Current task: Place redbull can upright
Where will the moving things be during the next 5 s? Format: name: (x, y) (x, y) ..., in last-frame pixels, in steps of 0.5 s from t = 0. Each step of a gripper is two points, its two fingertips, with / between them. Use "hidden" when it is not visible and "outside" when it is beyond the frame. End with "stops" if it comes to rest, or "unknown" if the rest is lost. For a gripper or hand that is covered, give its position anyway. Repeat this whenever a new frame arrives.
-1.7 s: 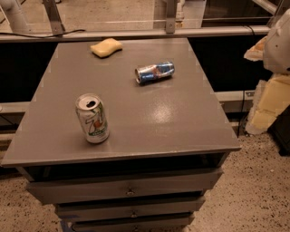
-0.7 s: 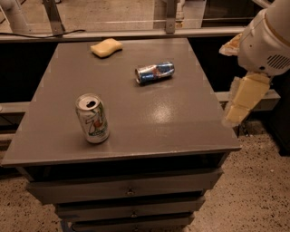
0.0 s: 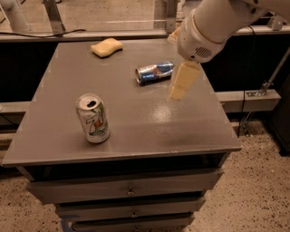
robot gripper with yellow fingers: (174, 99)/(169, 39) (145, 94)/(141, 37) (136, 91)/(133, 37) (137, 88)/(134, 39) (138, 85)/(135, 40) (143, 84)/(141, 40) (147, 86)/(147, 42) (148, 89)/(149, 46) (143, 86)/(143, 53) (139, 80)/(139, 61) (138, 77)/(138, 63)

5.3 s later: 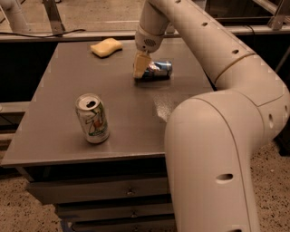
blue and silver Red Bull can: (153, 70) (152, 54) (152, 38) (156, 39) (159, 43) (165, 35) (170, 31) (170, 38) (172, 45) (177, 49) (184, 50)
robot gripper with yellow fingers: (137, 77)/(137, 63) (135, 58)/(137, 45) (134, 38)/(136, 27) (139, 35)/(145, 24) (147, 34)/(153, 24) (155, 24)/(163, 16) (162, 19)/(171, 12) (162, 23)/(172, 18) (165, 29)/(174, 25) (168, 33)/(178, 29) (172, 36)/(182, 32)

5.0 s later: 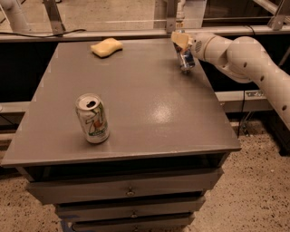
blue and silver Red Bull can: (184, 50) (177, 54) (169, 57) (167, 58) (172, 58) (173, 58) (166, 58) (171, 58) (175, 58) (169, 58) (167, 58)
robot gripper with yellow fingers: (172, 36)/(182, 32) (167, 37)/(177, 34) (168, 38)/(176, 36) (162, 35)/(169, 33) (148, 32)/(155, 28) (141, 35)/(151, 27) (150, 47)/(165, 33) (149, 47)/(170, 33) (150, 48)/(176, 34) (153, 52)/(181, 37) (154, 56)/(182, 40)

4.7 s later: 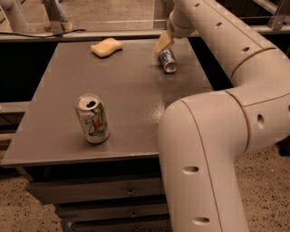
blue and silver Red Bull can: (167, 58) (167, 58) (167, 58) (169, 56) (171, 51) (174, 45) (176, 37) (178, 31) (183, 34) (190, 42) (191, 45)
robot gripper with yellow fingers: (155, 54)/(182, 39) (154, 57)/(183, 41) (154, 59)/(183, 44) (155, 59)/(182, 44) (158, 52)/(179, 40) (161, 45)/(175, 36) (164, 36)/(176, 28) (167, 29)/(179, 22) (172, 31)/(184, 24) (181, 38)/(190, 34) (182, 40)/(192, 37)

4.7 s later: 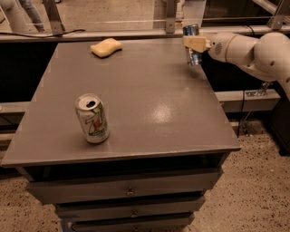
blue and silver Red Bull can: (192, 45) (190, 45) (187, 44) (187, 44) (189, 46) (188, 51) (186, 53) (183, 55) (183, 59) (182, 62) (182, 63)
robot gripper with yellow fingers: (184, 41)/(193, 37) (181, 40)/(192, 37) (179, 39)/(191, 36) (179, 38)/(192, 36) (182, 40)/(195, 38) (181, 45)/(195, 42) (179, 49)/(193, 43) (176, 52)/(190, 46) (176, 56)/(190, 49) (175, 58)/(190, 52) (175, 60)/(190, 53)

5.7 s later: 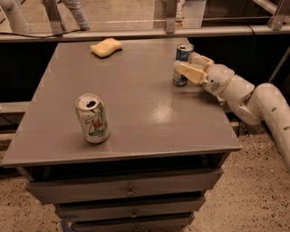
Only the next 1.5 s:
robot gripper with yellow fingers: (175, 65)/(191, 55) (181, 73)/(206, 53) (197, 73)/(227, 49) (225, 72)/(260, 43)

